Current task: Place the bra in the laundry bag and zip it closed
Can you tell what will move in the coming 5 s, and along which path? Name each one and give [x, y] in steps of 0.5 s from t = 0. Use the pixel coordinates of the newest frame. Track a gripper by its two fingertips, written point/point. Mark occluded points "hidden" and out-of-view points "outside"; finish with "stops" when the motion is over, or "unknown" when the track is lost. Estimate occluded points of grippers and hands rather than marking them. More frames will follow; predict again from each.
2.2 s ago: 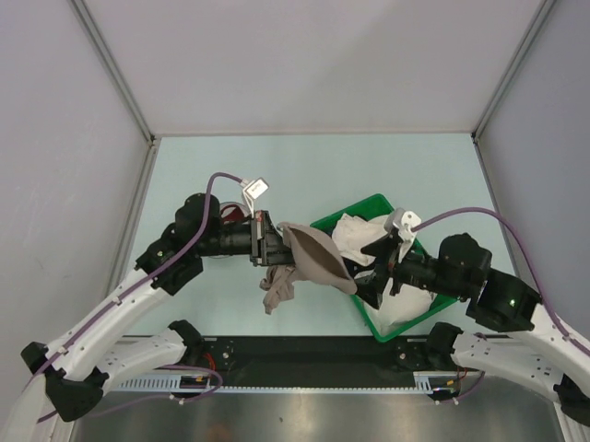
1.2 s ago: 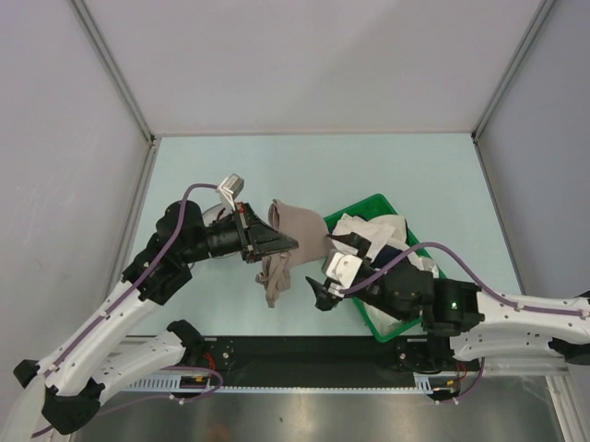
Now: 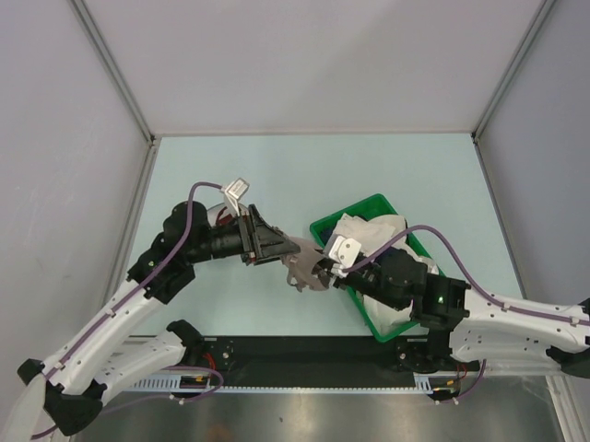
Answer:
taupe bra: [304, 263] [307, 288] [311, 314] [314, 329] [314, 325] [310, 314] [307, 307] [307, 307] [305, 308] [308, 297] [316, 279]
robot's left gripper: [293, 251]/[299, 246] [269, 243]/[284, 252] [266, 243]/[277, 269] [308, 284]/[315, 310] [312, 307]/[312, 307] [299, 288]/[299, 288] [303, 292]/[303, 292] [309, 289]/[309, 289] [306, 293]/[306, 293] [304, 293]/[304, 294] [248, 233]/[267, 242]
robot's right gripper: [308, 252]/[308, 252] [316, 268]/[316, 268] [308, 312]/[308, 312] [313, 321]/[313, 321] [317, 320]/[317, 320] [333, 302]/[339, 284] [335, 291]/[336, 265] [315, 300]/[318, 269] [308, 314]/[307, 284] [308, 315]/[308, 311] [319, 292]/[319, 291]

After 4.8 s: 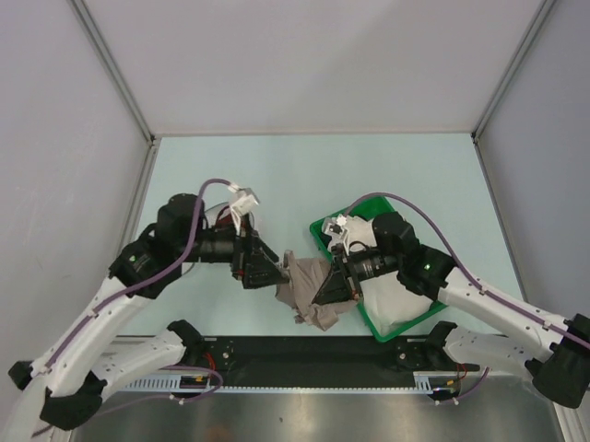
taupe bra: [312, 288] [321, 270] [318, 264] [305, 257] [277, 234] [244, 217] [239, 217] [240, 218] [235, 225] [236, 236] [238, 240]
white mesh laundry bag: [221, 234] [221, 234] [222, 234] [223, 234] [227, 241] [226, 249] [224, 249] [226, 242] stops
robot's left gripper: [279, 259]/[289, 277] [193, 244]/[207, 234] [185, 249]/[198, 239] [201, 237]/[202, 236] [215, 239]/[215, 239] [219, 253]/[219, 253] [216, 249]/[216, 249] [211, 233]/[211, 233] [207, 236]/[207, 236] stops
robot's right gripper: [313, 301]/[313, 300] [325, 280]/[325, 279] [323, 276]/[323, 275] [314, 271]/[314, 271] [277, 243]/[278, 243] [242, 225]/[242, 224] [246, 224]/[246, 223] [251, 228]/[251, 227] [241, 245]/[245, 227] [247, 261]/[255, 231] [251, 268]/[261, 244]

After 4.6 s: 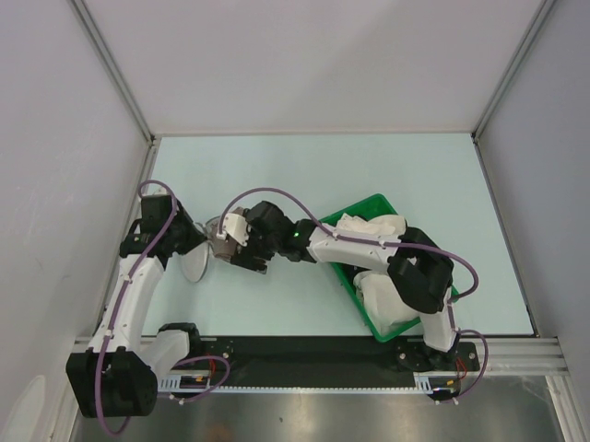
taupe bra: [235, 238] [238, 241] [242, 244] [245, 239] [247, 235] [248, 235] [250, 234] [251, 235] stops
white mesh laundry bag: [222, 241] [224, 242] [226, 243] [231, 241] [233, 240] [234, 240] [235, 239] [235, 239] [236, 239] [240, 240] [245, 239]
robot's left gripper: [205, 238]/[205, 238] [206, 240]/[206, 240] [209, 241]/[209, 241] [216, 245]/[216, 245] [217, 244]/[217, 244] [214, 240]/[214, 240] [200, 233]/[210, 229] [259, 233]/[259, 233] [262, 230]/[262, 230] [265, 239]/[265, 239] [267, 233]/[267, 233]
robot's right gripper: [249, 263]/[256, 233] [246, 264]/[257, 243] [220, 255]/[223, 252] [228, 227]/[233, 226] [232, 229]/[246, 225] [264, 213]/[277, 207] [269, 224]/[271, 223] [272, 223]/[273, 223] [276, 223]/[277, 222] [280, 226]/[280, 226] [281, 229]/[281, 229]

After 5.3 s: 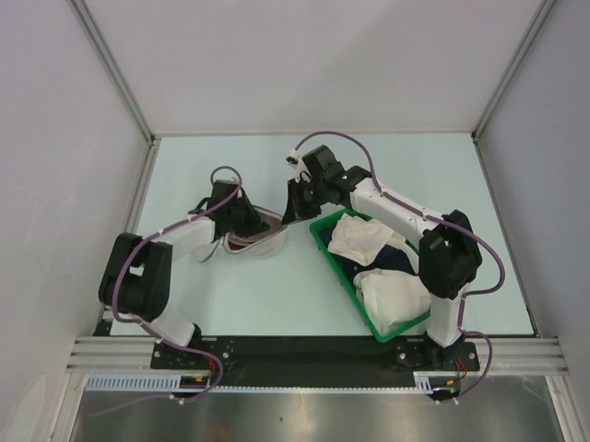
white mesh laundry bag: [248, 236] [249, 235] [247, 234] [244, 233] [236, 223] [251, 226] [265, 230] [278, 234] [286, 234] stops
robot's left gripper: [268, 227]/[268, 227] [235, 231]/[251, 220] [208, 276]/[211, 253] [217, 267]/[215, 256] [188, 230]/[188, 230] [227, 220]/[227, 220] [265, 236]/[265, 236] [242, 215]/[276, 222] [241, 234]/[267, 229] [260, 229]/[281, 225] [263, 230]/[283, 226]
robot's right gripper: [284, 223]/[284, 223] [289, 226]/[289, 226] [286, 225]/[286, 225] [283, 226]/[283, 226] [281, 228]/[281, 228] [286, 218]/[286, 218] [290, 218]/[290, 218] [291, 205]/[291, 205] [285, 189]/[298, 187] [323, 200]/[346, 203] [301, 246]/[316, 258]

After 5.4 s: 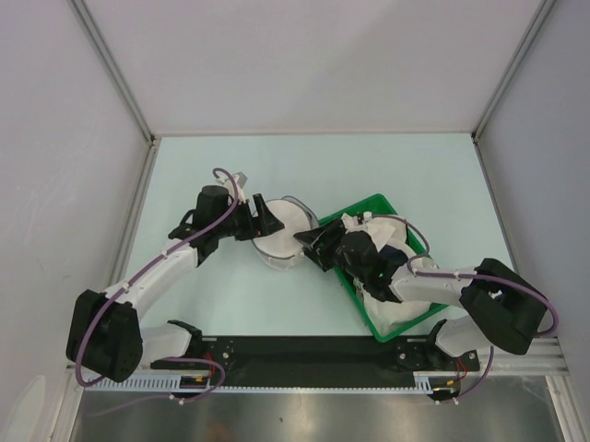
robot's left gripper: [263, 229]/[283, 225] [260, 227]/[281, 223] [267, 217]/[291, 215] [252, 221]/[276, 219] [251, 266]/[267, 266] [257, 260]/[274, 261] [260, 251]/[272, 252] [259, 244]/[259, 244] [265, 249]/[272, 250] [271, 245]/[280, 247] [273, 239]/[273, 239]
robot's right gripper: [295, 235]/[303, 248] [299, 239]/[308, 253] [297, 248]/[309, 263] [293, 251]/[298, 259] [293, 245]/[294, 246] [293, 241]/[293, 242] [292, 242]/[293, 243] [292, 242]/[293, 244] [295, 239]/[296, 240] stops

